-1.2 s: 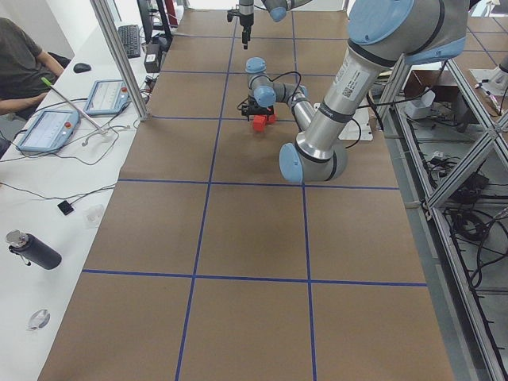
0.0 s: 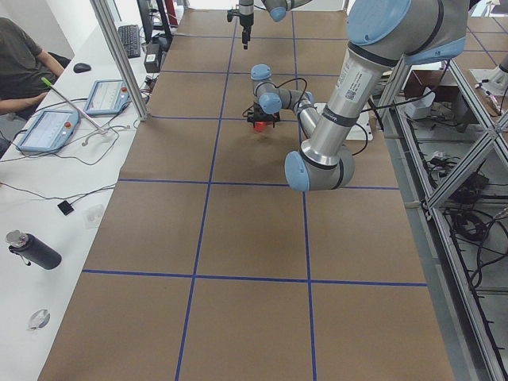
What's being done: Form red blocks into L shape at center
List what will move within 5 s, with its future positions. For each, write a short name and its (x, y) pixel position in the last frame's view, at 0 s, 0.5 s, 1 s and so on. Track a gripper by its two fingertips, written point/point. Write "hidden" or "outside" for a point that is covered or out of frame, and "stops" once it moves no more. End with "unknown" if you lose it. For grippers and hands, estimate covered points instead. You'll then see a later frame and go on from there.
robot's left gripper: (273, 127)/(255, 127) (276, 126)/(258, 126) (278, 125)/(260, 125) (279, 126)/(262, 126) (282, 132)/(264, 132) (274, 146)/(257, 141) (255, 170)/(242, 156) (229, 217)/(228, 195) (217, 241)/(223, 218) (220, 244)/(224, 219) (221, 244)/(225, 220)
robot's right gripper: (245, 49)/(248, 41) (246, 49)/(248, 41) (246, 49)/(248, 41) (246, 49)/(248, 41) (246, 49)/(248, 41) (245, 48)/(248, 41) (242, 44)/(245, 36) (237, 30)/(238, 24) (236, 26)/(237, 19) stops

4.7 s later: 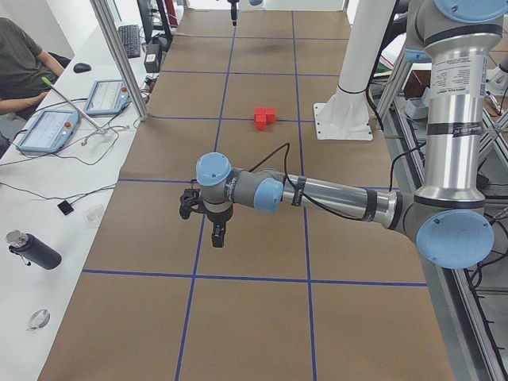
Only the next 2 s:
robot's left gripper: (221, 244)/(225, 219) (221, 245)/(225, 220) (220, 243)/(224, 218) (219, 244)/(223, 219) (212, 261)/(216, 234)

